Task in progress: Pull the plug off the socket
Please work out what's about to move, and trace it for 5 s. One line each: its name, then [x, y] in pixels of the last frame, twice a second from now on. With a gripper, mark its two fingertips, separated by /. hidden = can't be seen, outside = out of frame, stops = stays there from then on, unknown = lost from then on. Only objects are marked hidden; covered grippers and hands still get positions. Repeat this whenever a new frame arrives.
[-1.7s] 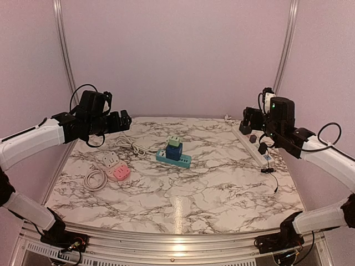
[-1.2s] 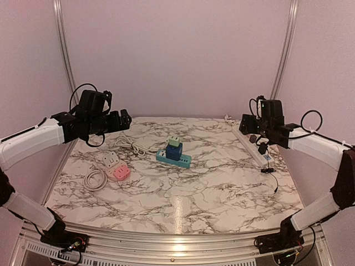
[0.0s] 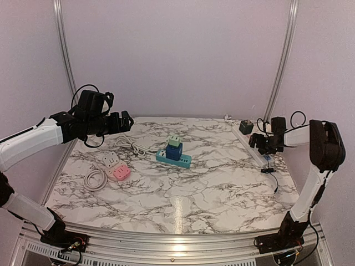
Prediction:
white power strip: [251, 145] [245, 146] [241, 146] [241, 146] [238, 148] [223, 157] [215, 172] [212, 182] stops
black adapter with cable: [263, 148] [253, 149] [246, 150] [245, 150] [242, 151] [228, 162] [223, 178] [222, 190] stops
small grey charger plug: [253, 139] hidden hidden hidden hidden hidden [216, 165] [212, 175] stops
dark green cube adapter: [246, 127] [244, 128] [242, 129] [242, 129] [241, 130] [224, 137] [214, 150] [208, 158] stops
robot's left gripper: [113, 126]/[133, 122] [114, 127]/[134, 122] [115, 131]/[134, 125] [117, 131]/[136, 126] [121, 134]/[140, 128] [135, 138]/[154, 133] [166, 154]/[183, 151] [192, 172]/[199, 171] [210, 180]/[210, 180] [211, 184]/[211, 184] [211, 184]/[211, 184]
robot's right gripper: [249, 143]/[263, 147] [231, 147]/[247, 151] [240, 149]/[252, 152] [244, 148]/[249, 148] [240, 149]/[244, 149] [225, 160]/[229, 160] [216, 186]/[221, 185] [216, 191]/[229, 188] [217, 191]/[227, 188] [217, 193]/[225, 190] [214, 189]/[223, 186]

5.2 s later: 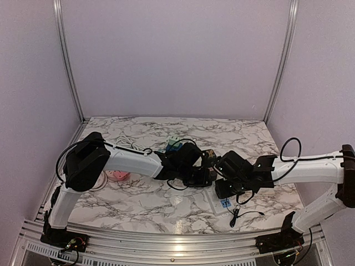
black adapter with cable: [222, 190] [223, 190] [223, 189] [223, 188] [226, 183] [238, 169] [247, 152] [244, 146] [242, 149] [245, 152] [246, 152]
robot's left gripper: [210, 184]/[210, 184] [210, 184]/[210, 184] [210, 184]/[210, 184] [210, 185]/[210, 185] [209, 185]/[209, 185] [209, 183]/[209, 183] [205, 181]/[205, 181] [195, 166]/[195, 166] [193, 168]/[193, 168] stops
robot's right gripper: [216, 190]/[224, 187] [218, 190]/[224, 188] [219, 189]/[223, 188] [220, 188]/[224, 186] [220, 183]/[224, 182] [236, 167]/[240, 167] [253, 144]/[256, 145] [245, 143]/[247, 145] [243, 145]/[246, 147] [246, 145]/[252, 149] [248, 144]/[257, 148]

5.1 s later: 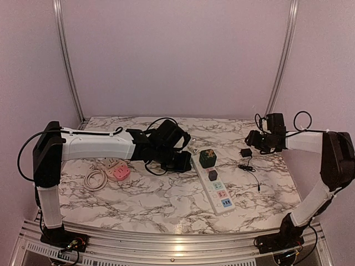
small grey charger plug: [213, 175] [213, 175] [213, 175] [213, 175] [213, 175] hidden hidden hidden hidden [225, 158] [230, 150]
robot's left gripper: [190, 168]/[190, 168] [190, 166]/[190, 166] [196, 171]/[196, 171] [202, 172]/[202, 172] [206, 176]/[206, 176] [206, 176]/[206, 176] [207, 176]/[207, 176] [207, 176]/[207, 176] [207, 176]/[207, 176] [206, 175]/[206, 175] [199, 165]/[199, 165]
robot's right gripper: [245, 140]/[255, 145] [220, 152]/[231, 152] [209, 166]/[219, 164] [210, 175]/[218, 173] [209, 178]/[216, 176] [210, 178]/[215, 176] [210, 176]/[214, 175] [210, 176]/[214, 175] [211, 170]/[216, 169] [219, 161]/[224, 160] [229, 149]/[234, 150]

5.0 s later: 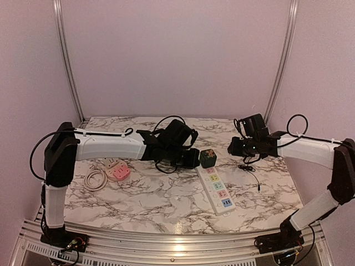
small grey charger plug: [230, 150] [226, 140] [225, 137] [223, 140] [224, 141] [226, 141] hidden hidden hidden hidden hidden
robot's left gripper: [198, 164]/[198, 164] [175, 160]/[175, 160] [174, 158]/[174, 158] [174, 158]/[174, 158] [174, 158]/[174, 158] [174, 159]/[174, 159] [175, 159]/[175, 159] [177, 161]/[177, 161] [178, 162]/[178, 162] [179, 164]/[179, 164] [186, 165]/[186, 165]
robot's right gripper: [230, 148]/[234, 149] [226, 139]/[229, 140] [224, 134]/[226, 136] [223, 138]/[226, 140] [223, 139]/[228, 142] [227, 139]/[233, 142] [220, 131]/[229, 134] [207, 141]/[223, 142] [202, 150]/[217, 148] [202, 157]/[215, 155] [202, 159]/[212, 157]

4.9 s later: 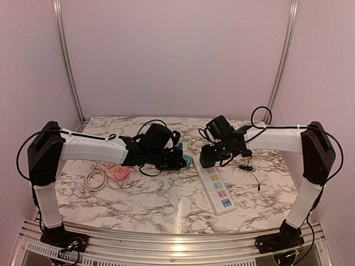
white power strip: [212, 182] [203, 182] [202, 183] [202, 183] [202, 183] [202, 183] [202, 184] [202, 185] [202, 186] [203, 187] [205, 187]
robot's left gripper: [186, 165]/[186, 165] [189, 167]/[189, 167] [196, 181]/[196, 181] [199, 181]/[199, 181] stops

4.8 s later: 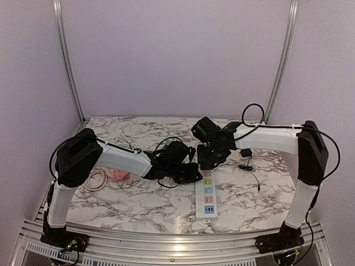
dark green cube adapter: [206, 161] [202, 156] [215, 148] [225, 155] [231, 172] [235, 185] [238, 187] [242, 188] [245, 189] stops
robot's left gripper: [199, 179]/[199, 179] [198, 178]/[198, 178] [197, 176]/[197, 176] [186, 172]/[186, 172] [168, 171]/[168, 171] [166, 168]/[166, 168] [165, 163]/[165, 163] [163, 160]/[163, 160] [157, 160]/[157, 160] [144, 159]/[144, 159] [143, 159]/[143, 159]
robot's right gripper: [200, 159]/[212, 159] [194, 153]/[206, 154] [212, 143]/[223, 146] [223, 148]/[232, 152] [232, 173]/[240, 178] [236, 181]/[242, 187] [238, 181]/[246, 189] [242, 176]/[253, 186] [226, 150]/[241, 153] [183, 134]/[196, 130] [165, 139]/[175, 133]

